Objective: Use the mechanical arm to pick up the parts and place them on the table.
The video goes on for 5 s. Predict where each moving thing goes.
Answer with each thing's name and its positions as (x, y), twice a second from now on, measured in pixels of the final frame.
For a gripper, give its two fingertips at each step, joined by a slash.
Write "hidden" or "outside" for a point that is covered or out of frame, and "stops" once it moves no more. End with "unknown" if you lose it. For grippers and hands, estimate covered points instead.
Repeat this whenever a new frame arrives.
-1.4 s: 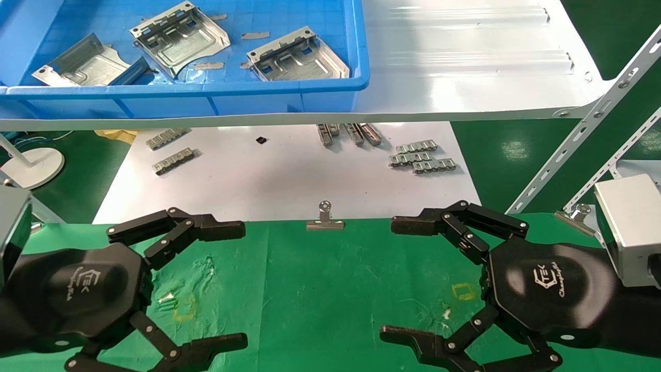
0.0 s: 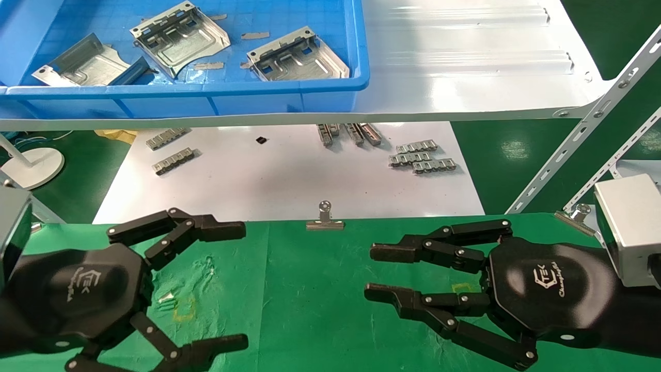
stamped metal bracket: (182, 39) (182, 39) (182, 39) (182, 39) (182, 38) (190, 8) (193, 179) (193, 310) (193, 304) (193, 298) (193, 296)
robot's left gripper: (246, 273)/(238, 187) outside outside (193, 15)/outside (180, 13)/(163, 2) outside (215, 71)/(213, 61) (202, 239)/(203, 232) (195, 261)/(195, 257) (197, 273)/(196, 263) (207, 273)/(201, 245)
robot's right gripper: (371, 299)/(374, 252) (369, 281)/(369, 268) (369, 277)/(369, 271) (369, 280)/(370, 268) (371, 298)/(374, 253) (381, 325)/(385, 234) (388, 335)/(390, 227) stops

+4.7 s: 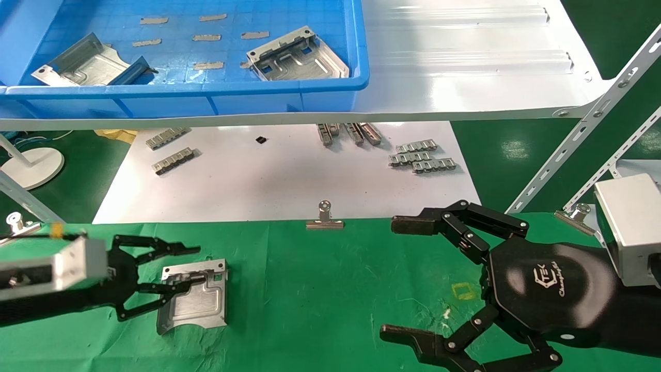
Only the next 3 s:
robot's left gripper: (203, 274)/(200, 258) (207, 277)/(199, 241) (213, 280)/(203, 229) (224, 279)/(214, 220) (233, 288)/(226, 219) (242, 317)/(238, 231) (245, 335)/(243, 239)

